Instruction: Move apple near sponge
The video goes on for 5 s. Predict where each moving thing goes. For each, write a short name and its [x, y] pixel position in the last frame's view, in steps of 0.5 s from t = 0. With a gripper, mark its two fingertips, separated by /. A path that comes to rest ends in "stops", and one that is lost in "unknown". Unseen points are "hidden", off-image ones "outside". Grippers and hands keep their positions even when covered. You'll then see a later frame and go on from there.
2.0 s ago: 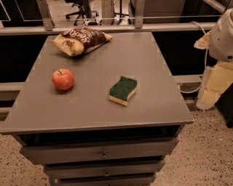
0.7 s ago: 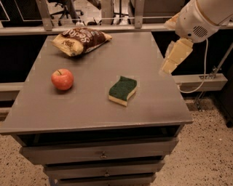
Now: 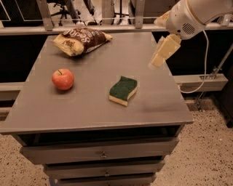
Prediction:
robot gripper: [151, 67]/[155, 22] [141, 64]/[144, 23] [126, 63]/[125, 27] [118, 72]/[108, 37] [109, 77]/[99, 42] [99, 80]/[94, 45] [89, 84]/[88, 48] [82, 86]/[82, 50] [76, 91]/[74, 55] [73, 93]/[69, 60] [71, 90]/[68, 64]

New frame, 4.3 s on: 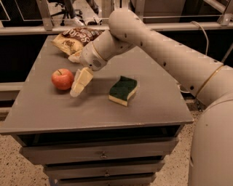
red apple: [63, 79] [64, 79] [65, 78] [70, 74] [82, 62] [93, 50] [104, 49] [115, 52] [119, 60] [117, 66] [115, 68]
robot gripper: [73, 94]/[70, 58] [72, 91]/[69, 62] [70, 88]/[68, 67] [73, 82]/[71, 65] [84, 70]/[83, 54] [94, 59]/[95, 42] [105, 57]/[106, 40] [116, 61]/[117, 44] [120, 69]/[119, 52] [119, 75]/[117, 57] [119, 77]/[115, 59]

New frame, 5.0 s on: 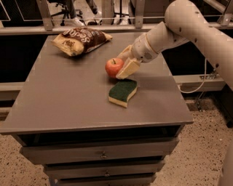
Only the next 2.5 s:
green and yellow sponge: [123, 92] [123, 97] [124, 101] [124, 104] stops
robot gripper: [119, 77]/[115, 59] [118, 81]/[114, 56] [118, 85]/[113, 52] [118, 88]/[112, 49] [121, 81]/[124, 45] [129, 73]/[139, 41]

